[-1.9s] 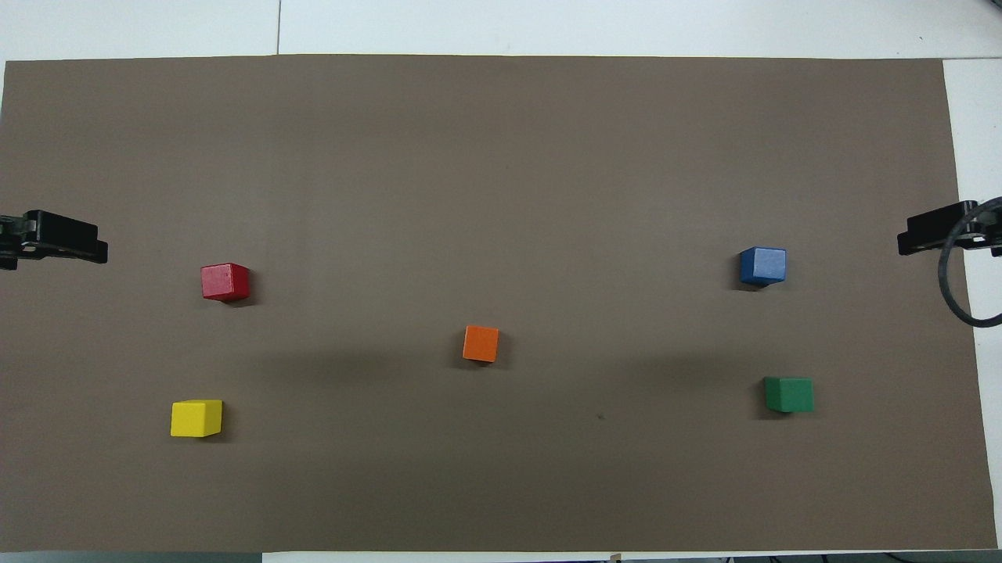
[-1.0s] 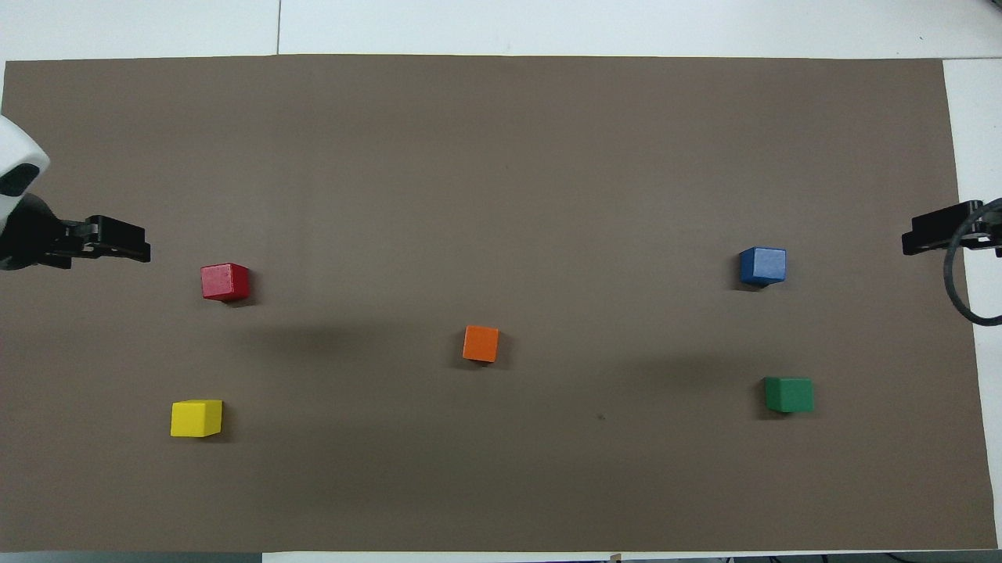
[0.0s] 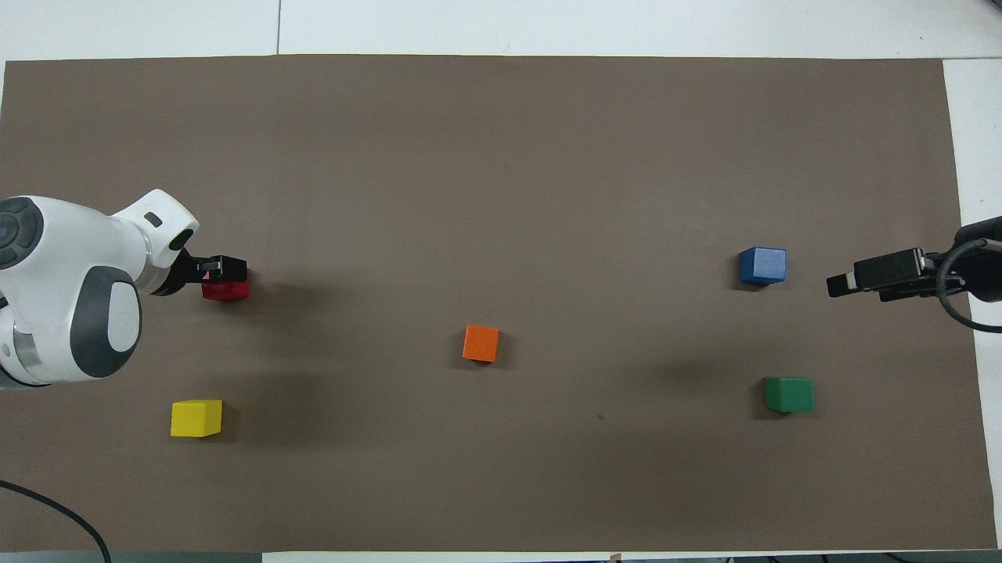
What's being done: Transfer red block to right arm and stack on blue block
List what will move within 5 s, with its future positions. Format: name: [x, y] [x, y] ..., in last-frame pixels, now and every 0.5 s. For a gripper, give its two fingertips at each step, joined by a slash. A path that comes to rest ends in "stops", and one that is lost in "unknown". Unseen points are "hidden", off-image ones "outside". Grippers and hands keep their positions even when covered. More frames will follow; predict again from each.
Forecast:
red block: [225, 281] [228, 281] [231, 285] [246, 308] [345, 335] [396, 318] [405, 316] stops
robot's left gripper: [237, 274]/[181, 279] [253, 282]/[207, 288] [247, 286]/[216, 298] [270, 296]/[238, 328] [379, 319]/[362, 370] [418, 288]/[414, 342] [424, 289]/[423, 343] [420, 285]/[421, 337] [423, 290]/[424, 342] stops
robot's right gripper: [882, 292]/[832, 287] [792, 298]/[766, 294] [714, 284]/[703, 285] [651, 282]/[651, 289] [591, 267]/[597, 277] [548, 278]/[567, 292] [518, 307]/[547, 316] [478, 320]/[517, 314] [445, 331]/[491, 323] [436, 332]/[489, 324] [414, 339]/[467, 332]

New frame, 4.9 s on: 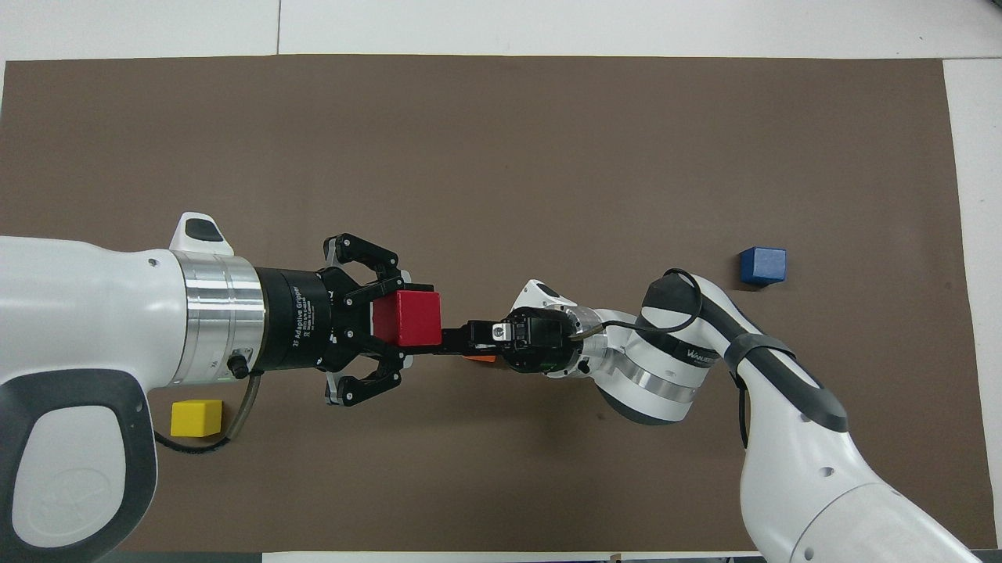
red block: [407, 317] [412, 321] [417, 325] [419, 328] [420, 328] [419, 328] [416, 327] [425, 306] [451, 287] [509, 280] [598, 286]
robot's left gripper: [423, 291]/[425, 344] [425, 293]/[430, 345] [432, 299]/[436, 351] [434, 302]/[440, 354] [435, 302]/[440, 354] [435, 300]/[441, 377] [326, 308]/[327, 408] [183, 282]/[180, 373] [147, 290]/[105, 357] [104, 268]/[31, 313] [115, 243]/[33, 272]
robot's right gripper: [415, 339]/[468, 331] [401, 339]/[457, 331] [395, 339]/[449, 333] [395, 332]/[441, 326] [395, 331]/[428, 326] [396, 330]/[429, 326] [397, 327]/[430, 322] [405, 301]/[434, 296] [442, 285]/[456, 282] [503, 278]/[502, 281] [594, 282]/[586, 291]

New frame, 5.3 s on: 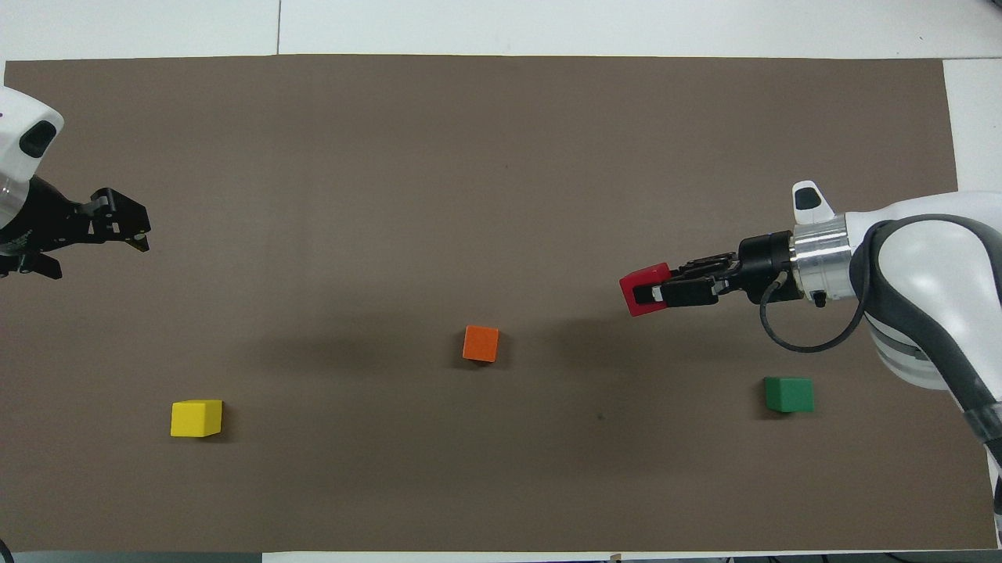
red block: [647, 289] [699, 278] [764, 271] [794, 250] [789, 258] [788, 259] stops
robot's left gripper: [134, 244]/[51, 270] [117, 241]/[35, 255] [126, 269]/[42, 281] [132, 274]/[51, 287] [144, 268]/[64, 280] stops
robot's right gripper: [639, 285]/[627, 295] [723, 271]/[697, 281] [805, 252]/[770, 260] [805, 246]/[771, 252] [805, 253]/[770, 256] [802, 257]/[767, 259] [801, 257]/[767, 258] [804, 258]/[770, 258] [802, 260]/[767, 259] [796, 259]/[761, 259] [810, 260]/[751, 259]

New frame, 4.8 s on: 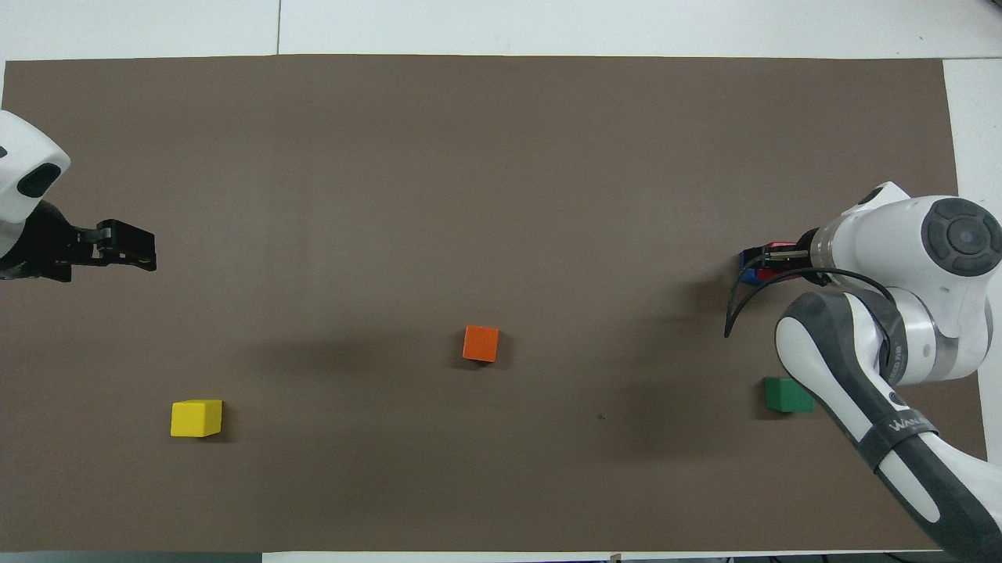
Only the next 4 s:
robot's right gripper: [804, 261]/[754, 260] [824, 250]/[762, 249] [891, 233]/[816, 231] [955, 237]/[866, 239] [1000, 245]/[916, 237] outside/[921, 235] stops

